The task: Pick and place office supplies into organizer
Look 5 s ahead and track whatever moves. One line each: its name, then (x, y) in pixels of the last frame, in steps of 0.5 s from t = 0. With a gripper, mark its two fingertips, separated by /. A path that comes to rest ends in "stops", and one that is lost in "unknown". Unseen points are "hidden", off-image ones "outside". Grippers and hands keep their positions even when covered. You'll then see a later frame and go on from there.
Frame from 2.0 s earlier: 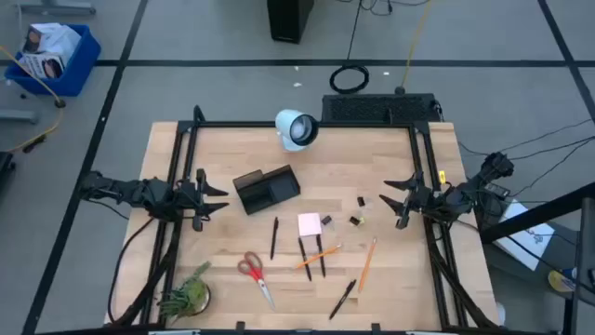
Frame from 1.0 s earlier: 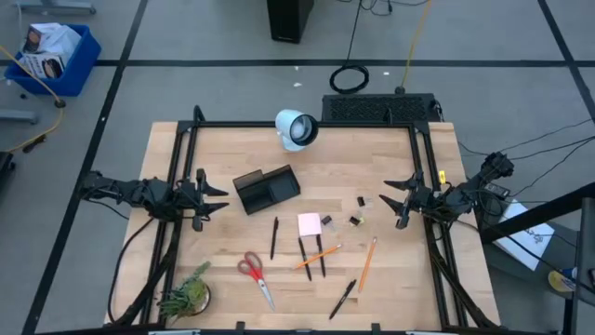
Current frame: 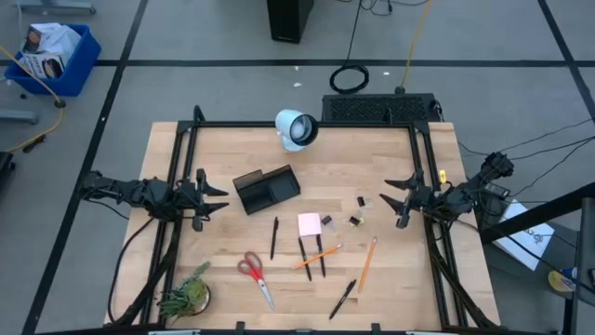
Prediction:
orange pencil: (319, 256) (319, 256) (319, 256) (319, 256) (319, 256) (319, 256) (319, 256) (318, 256) (316, 256) (311, 256) (306, 257)
robot's left gripper: (229, 195)/(229, 204) (229, 194)/(229, 203) (229, 194)/(229, 203) (229, 194)/(229, 203) (229, 194)/(229, 203) (229, 194)/(229, 203) (229, 194)/(229, 203) (229, 194)/(229, 203) (229, 194)/(229, 203) (226, 189)/(224, 197) (224, 186)/(221, 189)
robot's right gripper: (379, 195)/(383, 183) (376, 217)/(375, 206) (370, 241)/(365, 227) (346, 261)/(340, 248) (332, 253)/(328, 240) (334, 254)/(330, 242) (335, 253)/(332, 241) (336, 251)/(334, 246) (335, 249)/(334, 248) (329, 250)/(329, 249) (324, 251)/(323, 249)

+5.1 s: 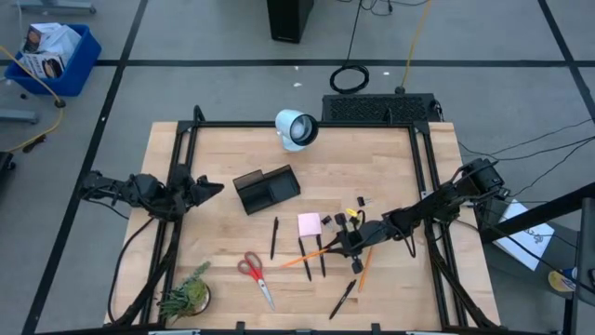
orange pencil: (305, 257) (301, 257) (296, 256) (293, 256) (293, 257) (294, 257) (294, 256) (295, 257) (296, 258) stops
robot's left gripper: (225, 187)/(222, 190) (242, 210)/(243, 210) (255, 228)/(256, 228) (272, 244)/(274, 245) (277, 254)/(280, 253) (277, 255)/(280, 255) (284, 266)/(287, 266) (288, 274)/(291, 275) (287, 275)/(290, 276) (288, 273)/(288, 273) (281, 276)/(281, 277)
robot's right gripper: (322, 251)/(322, 250) (318, 246)/(318, 244) (316, 244)/(316, 243) (313, 245)/(312, 243) (314, 245)/(313, 244) (314, 245)/(313, 244) (313, 243)/(312, 242) (314, 244)/(313, 243) (315, 248)/(314, 247) (315, 252)/(315, 250) (319, 253)/(317, 245)

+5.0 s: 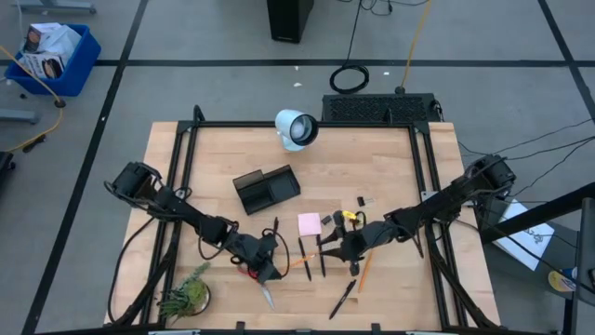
orange pencil: (298, 262) (303, 262) (307, 252) (309, 245) (307, 248) (305, 250) (305, 250) (305, 246) (295, 227) (278, 204) (270, 195)
robot's left gripper: (281, 276)/(281, 277) (289, 274)/(289, 276) (295, 270)/(295, 271) (300, 260)/(300, 260) (300, 260)/(299, 260) (300, 259)/(300, 260) (301, 256)/(300, 259) (287, 245)/(286, 248) (242, 219)/(240, 223) (233, 217)/(231, 221) (222, 222)/(219, 226)
robot's right gripper: (319, 253)/(317, 245) (323, 255)/(320, 245) (353, 238)/(350, 229) (326, 252)/(323, 243) (324, 250)/(321, 240) (321, 243)/(318, 234) (320, 243)/(320, 242) (319, 244)/(319, 244) (302, 224)/(302, 224) (272, 183)/(272, 183) (263, 171)/(263, 171)

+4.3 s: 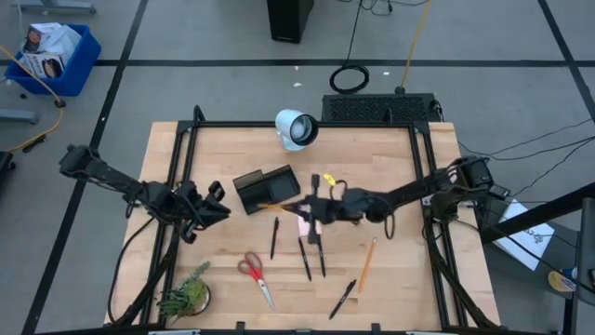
orange pencil: (281, 207) (273, 199) (265, 190) (259, 183) stops
robot's left gripper: (231, 212)/(228, 216) (229, 218)/(227, 222) (223, 223)/(219, 226) (225, 224)/(222, 228) (231, 224)/(229, 228) (238, 221)/(236, 225) (238, 214)/(236, 217) (242, 211)/(241, 215) (245, 210)/(244, 213) (246, 210)/(246, 214) (240, 207)/(239, 211)
robot's right gripper: (280, 203)/(280, 203) (269, 170)/(269, 170) (256, 172)/(256, 172) (254, 172)/(255, 168) (261, 200)/(260, 193) (277, 247)/(277, 241) (290, 268)/(289, 262) (328, 235)/(329, 229) (350, 228)/(350, 222) stops

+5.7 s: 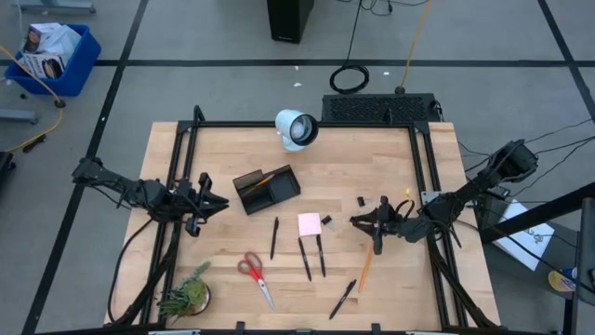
robot's right gripper: (352, 224)/(353, 219) (352, 210)/(353, 206) (344, 191)/(347, 188) (329, 185)/(342, 189) (341, 203)/(358, 215) (346, 215)/(363, 227) (346, 212)/(362, 224) (346, 213)/(362, 225) (343, 216)/(359, 227) (347, 216)/(360, 226) (348, 219)/(357, 227)

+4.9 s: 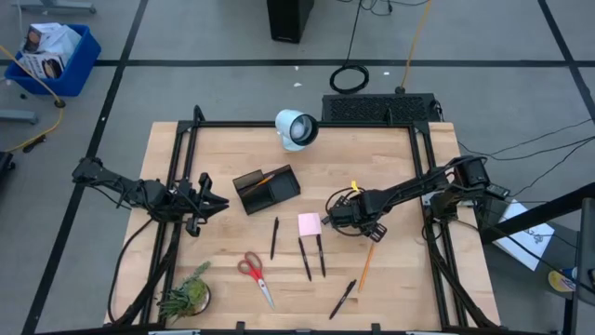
robot's right gripper: (348, 219)/(358, 227) (348, 219)/(357, 226) (348, 219)/(357, 226) (348, 219)/(356, 225) (348, 219)/(355, 225) (343, 218)/(351, 223) (332, 211)/(340, 215) (316, 205)/(325, 206) (291, 203)/(300, 202) (273, 206)/(281, 203) (262, 209)/(270, 206)

